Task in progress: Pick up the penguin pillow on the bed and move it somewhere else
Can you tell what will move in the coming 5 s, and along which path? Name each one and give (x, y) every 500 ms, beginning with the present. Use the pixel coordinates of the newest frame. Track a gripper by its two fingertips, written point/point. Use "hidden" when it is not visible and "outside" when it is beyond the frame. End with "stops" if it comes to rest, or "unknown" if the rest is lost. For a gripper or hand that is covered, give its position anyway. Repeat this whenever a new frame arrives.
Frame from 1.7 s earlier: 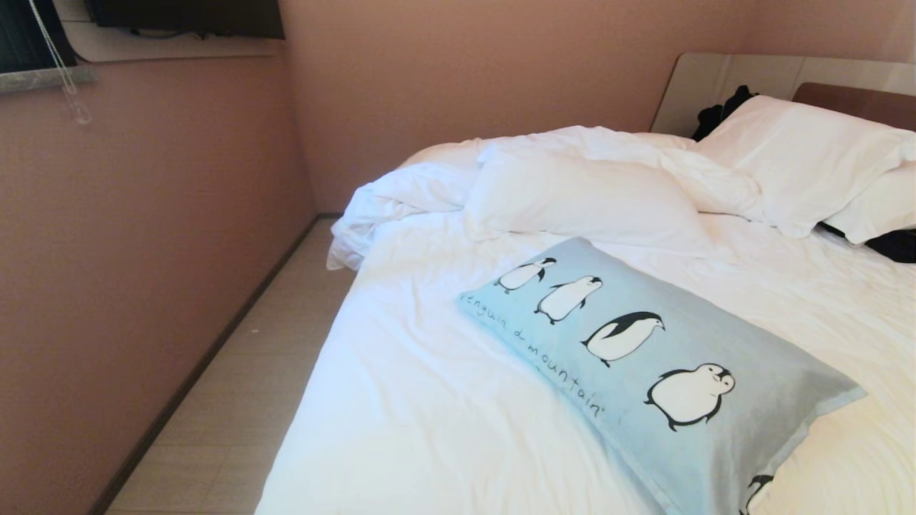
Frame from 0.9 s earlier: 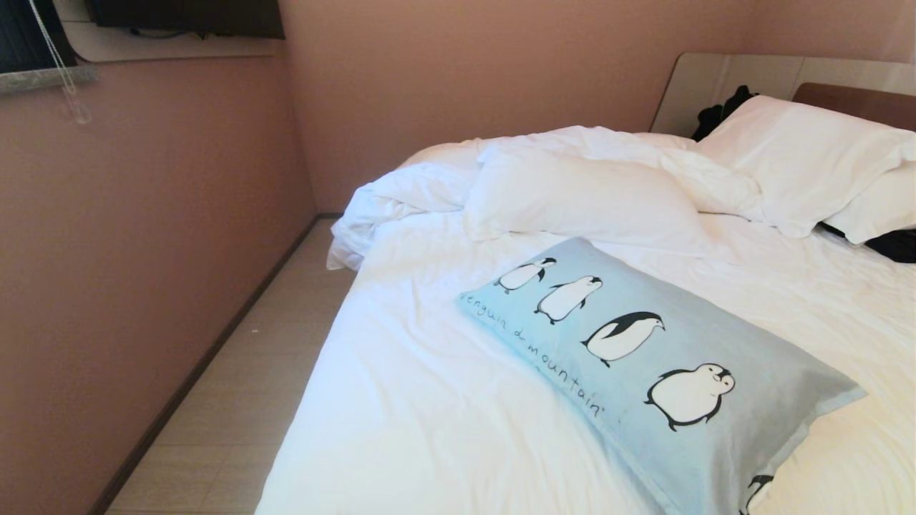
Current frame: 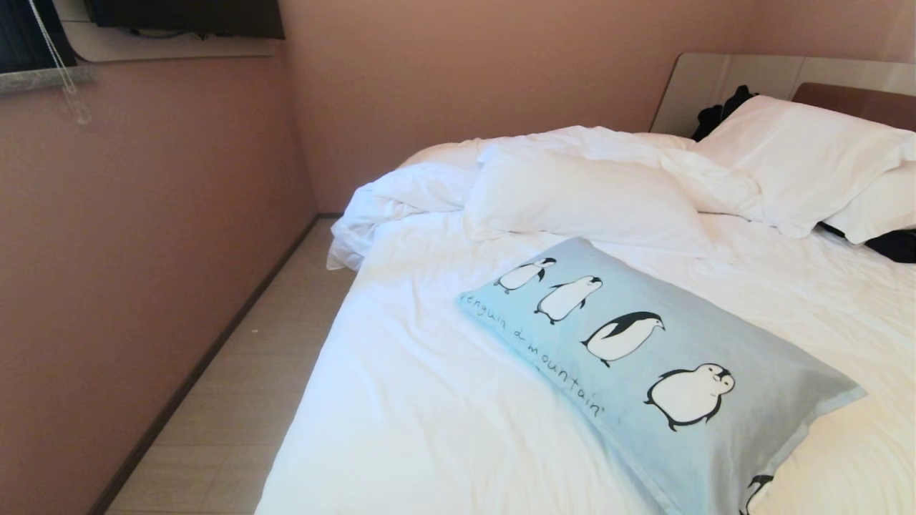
robot's right gripper: outside outside (889, 466)/(890, 466) (828, 365)/(828, 365) (750, 329)/(750, 329) (693, 310)/(693, 310) (670, 296)/(670, 296) (653, 310)/(672, 305) (650, 305)/(693, 294) (637, 325)/(684, 308) (630, 349)/(674, 329)

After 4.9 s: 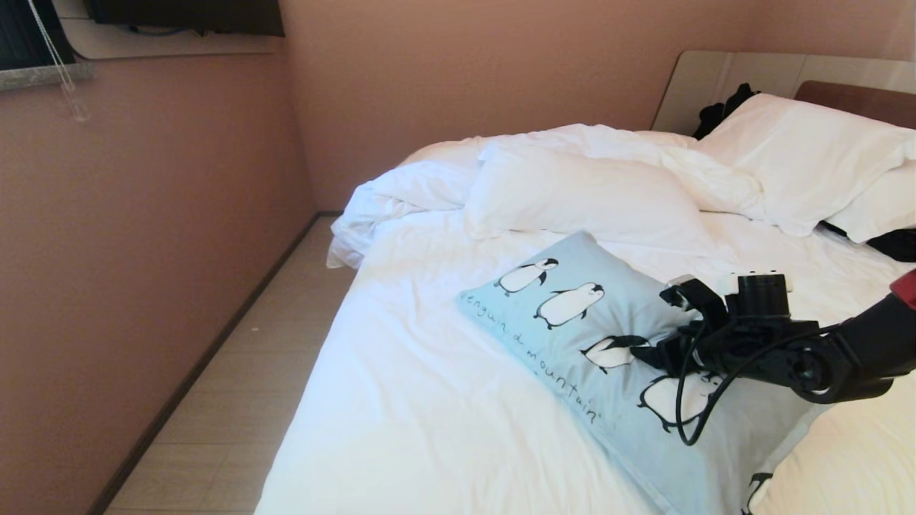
light blue penguin pillow: (657, 368) (656, 368) (656, 368) (659, 366) (668, 359) (696, 341) (744, 306) (779, 273) (783, 267) stops
robot's right gripper: (630, 346)/(675, 325) (636, 367)/(678, 344) (643, 367)/(670, 352) (660, 343)/(666, 340) (670, 309)/(672, 308) (695, 271)/(697, 271) (748, 228)/(751, 228) (810, 198)/(812, 199) (821, 189)/(824, 189) stops

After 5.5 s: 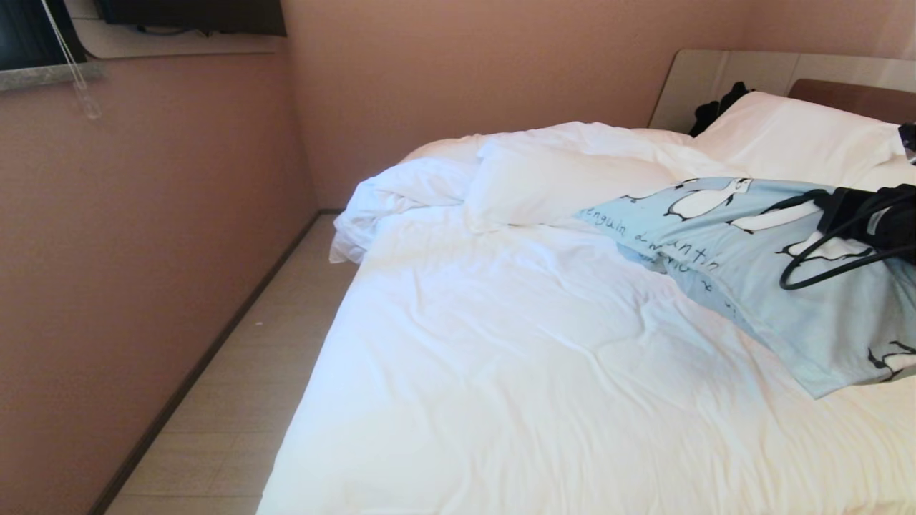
light blue penguin pillow: (781, 269) (787, 271) (791, 272) (801, 269) (815, 269) (829, 273) (835, 276) stops
robot's right gripper: (823, 187)/(826, 187) (823, 188)/(826, 188) (825, 189)/(828, 190) (844, 191)/(846, 192) (870, 194)/(872, 194) (884, 198)/(887, 198) (887, 202)/(890, 203) stops

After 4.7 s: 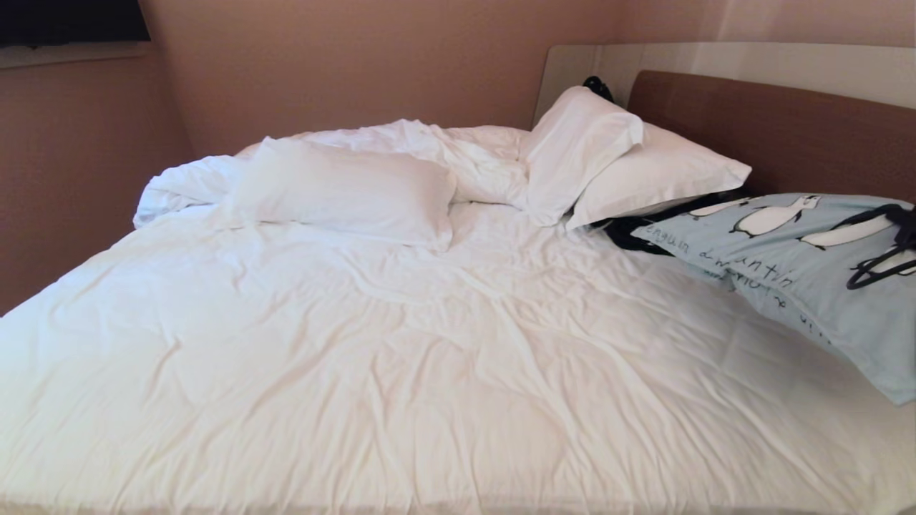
light blue penguin pillow: (837, 280) (835, 281) (817, 267) (808, 277) (799, 289) (796, 291) (797, 278) (780, 284) (781, 301) (781, 312) (781, 312)
robot's right gripper: (890, 202)/(892, 202) (888, 202)/(890, 203) (870, 194)/(872, 194) (846, 210)/(848, 211) (833, 233)/(835, 234) (834, 233)/(836, 233) (840, 207)/(842, 208) (812, 226)/(813, 227) (795, 264)/(798, 264) (796, 249)/(835, 250) (842, 196)/(907, 194)

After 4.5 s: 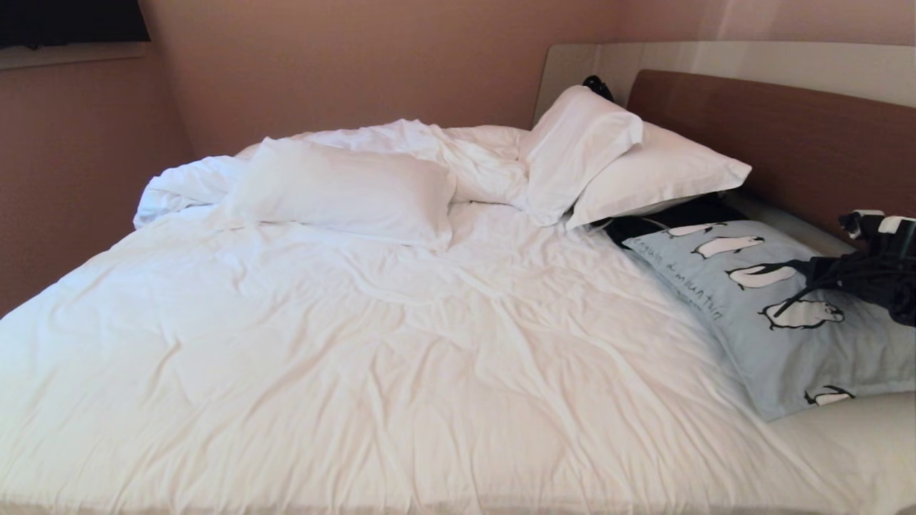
robot's right gripper: (794, 252)/(831, 252) (838, 200)/(903, 199) (878, 138)/(885, 138) (899, 124)/(899, 124) outside outside outside outside outside outside outside

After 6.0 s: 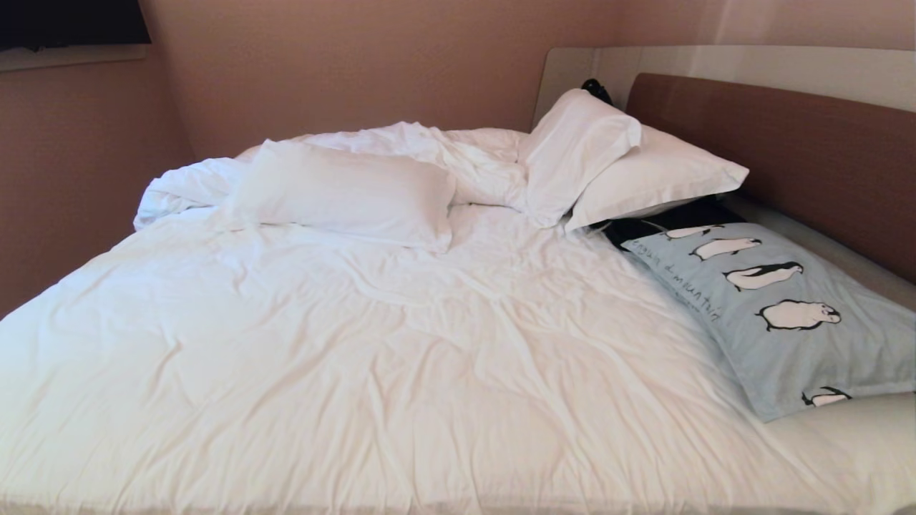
robot's right gripper: outside outside outside outside outside outside outside outside (875, 305)/(875, 305) (799, 268)/(799, 268) (770, 258)/(770, 258)

